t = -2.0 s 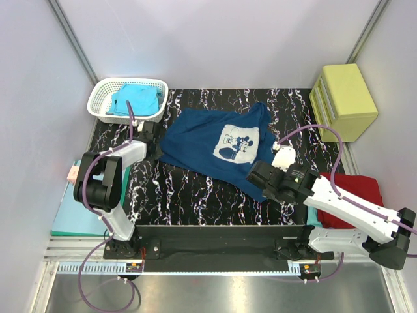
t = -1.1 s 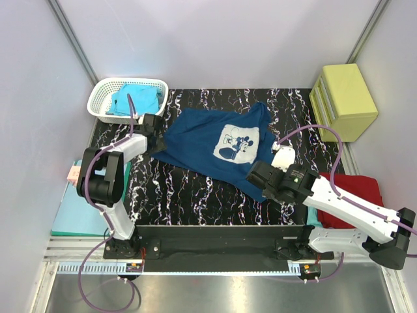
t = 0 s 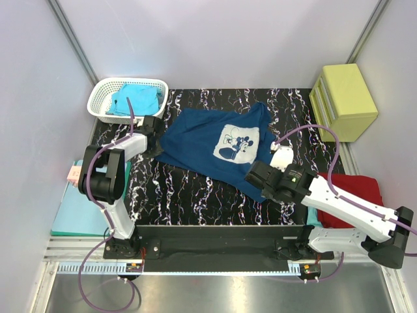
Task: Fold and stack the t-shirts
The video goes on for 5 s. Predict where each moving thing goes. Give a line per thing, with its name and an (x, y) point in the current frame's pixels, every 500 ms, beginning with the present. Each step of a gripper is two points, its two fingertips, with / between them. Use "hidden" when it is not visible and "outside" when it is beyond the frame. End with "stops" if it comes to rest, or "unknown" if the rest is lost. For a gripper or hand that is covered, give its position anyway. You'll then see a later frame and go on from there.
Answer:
dark blue printed t-shirt: (222, 147) (221, 140) (227, 133) (239, 132) (228, 143) (228, 121) (220, 111) (221, 104) (219, 129) (244, 144) (253, 146)
left gripper: (154, 156)/(163, 151) (149, 125)/(154, 121) (143, 96)/(145, 92) (139, 79)/(141, 76) (161, 83)/(163, 80) (160, 68)/(161, 66) (159, 58)/(161, 55) (161, 52)/(163, 49) (172, 86)/(174, 82) (177, 95)/(179, 92) (156, 82)/(159, 78)
right gripper: (263, 196)/(267, 198) (272, 162)/(275, 164) (301, 95)/(303, 94) (325, 56)/(328, 52) (286, 83)/(288, 79) (278, 62)/(280, 58) (274, 45)/(276, 42) (284, 33)/(286, 30) (280, 67)/(282, 64) (332, 65)/(335, 61) (371, 54)/(374, 50)

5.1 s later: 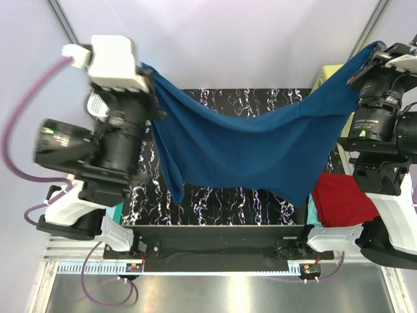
dark blue printed t-shirt: (251, 145) (237, 128) (239, 124) (244, 124) (249, 133) (238, 138) (250, 119) (242, 115) (235, 111) (235, 107) (238, 104)
left gripper: (146, 75)/(149, 72) (115, 58)/(119, 55) (140, 66)/(143, 64) (179, 82)/(183, 79) (185, 80)/(187, 78) (180, 81)/(182, 78) (180, 80)/(182, 77) (173, 77)/(175, 74) (168, 72)/(170, 69) (164, 64)/(166, 61) (159, 54)/(161, 51)
right gripper: (376, 51)/(380, 47) (361, 28)/(365, 24) (341, 24)/(344, 21) (318, 26)/(321, 23) (287, 39)/(289, 35) (258, 76)/(261, 73) (304, 21)/(308, 18) (308, 29)/(309, 25) (305, 38)/(304, 34) (307, 33)/(306, 29) (317, 16)/(316, 12)

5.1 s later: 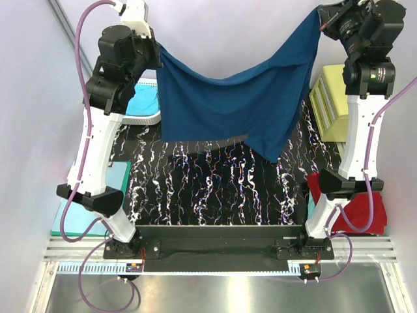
dark blue printed t-shirt: (238, 103) (236, 106) (233, 111) (232, 117) (228, 131) (224, 147) (222, 164) (219, 172) (215, 179) stops
left gripper: (158, 52)/(160, 49) (162, 59)/(164, 56) (166, 74)/(168, 71) (170, 85)/(172, 82) (170, 118)/(173, 115) (170, 152)/(173, 149) (166, 184)/(170, 182) (163, 205)/(168, 202) (161, 201)/(171, 199) (161, 170)/(171, 168) (160, 140)/(172, 138)
right gripper: (319, 12)/(318, 8) (307, 26)/(306, 22) (288, 55)/(288, 52) (282, 77)/(282, 75) (277, 117)/(278, 118) (272, 158)/(275, 160) (269, 193)/(272, 195) (266, 203)/(273, 205) (261, 190)/(273, 192) (257, 165)/(270, 166) (253, 140)/(267, 141)

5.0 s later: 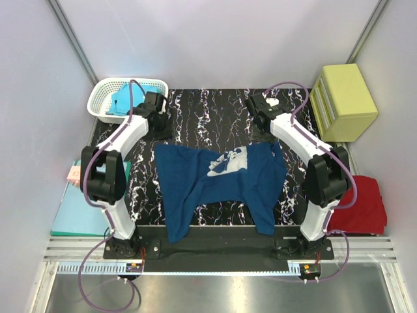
left gripper: (160, 140)/(171, 138) (166, 142)/(177, 140) (166, 145)/(177, 143) (163, 148)/(174, 147) (173, 168)/(186, 169) (175, 145)/(187, 144) (171, 155)/(185, 155) (171, 162)/(185, 162) (174, 163)/(188, 163) stops
right gripper: (253, 140)/(267, 141) (257, 140)/(271, 141) (260, 145)/(274, 146) (262, 156)/(276, 157) (254, 184)/(270, 185) (246, 126)/(261, 128) (254, 151)/(269, 152) (261, 175)/(277, 175) (263, 179)/(279, 180) (263, 164)/(279, 166) (269, 168)/(284, 172)

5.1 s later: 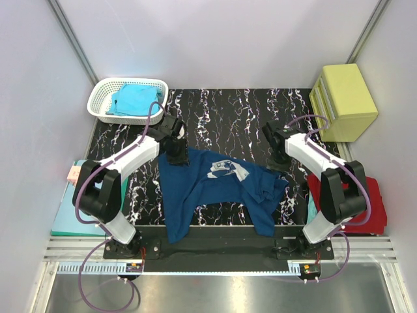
left gripper: (175, 165)/(189, 165) (175, 166)/(189, 166) (175, 166)/(190, 166) (177, 167)/(191, 167) (179, 168)/(192, 168) (181, 169)/(194, 169) (181, 170)/(194, 170) (174, 159)/(186, 157) (167, 146)/(178, 142) (170, 141)/(180, 139) (167, 140)/(175, 137)
right gripper: (270, 169)/(284, 172) (268, 169)/(282, 175) (267, 170)/(281, 176) (272, 174)/(284, 180) (274, 175)/(286, 180) (273, 172)/(286, 177) (273, 169)/(287, 176) (275, 166)/(289, 172) (276, 164)/(290, 169) stops

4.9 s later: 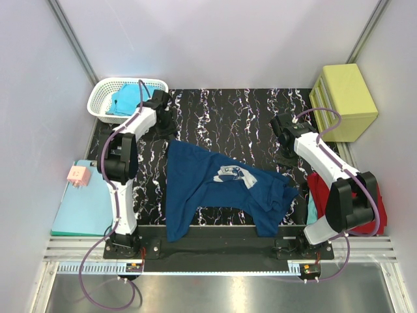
dark blue printed t-shirt: (223, 187) (223, 187) (223, 187) (226, 191) (230, 197) (228, 202) (228, 203) (228, 202) (227, 191) (226, 179) (225, 168)
left gripper: (167, 140)/(176, 137) (169, 141)/(174, 139) (170, 142)/(174, 140) (173, 167)/(177, 165) (169, 202)/(173, 200) (164, 226)/(168, 225) (166, 228)/(169, 226) (166, 225)/(169, 224) (166, 192)/(169, 190) (166, 158)/(169, 156) (166, 125)/(169, 123)
right gripper: (276, 163)/(291, 168) (275, 162)/(290, 167) (275, 162)/(290, 167) (274, 162)/(289, 166) (273, 163)/(288, 167) (272, 167)/(286, 171) (269, 176)/(282, 180) (267, 168)/(280, 172) (272, 146)/(282, 149) (277, 124)/(284, 127) (282, 102)/(286, 105)

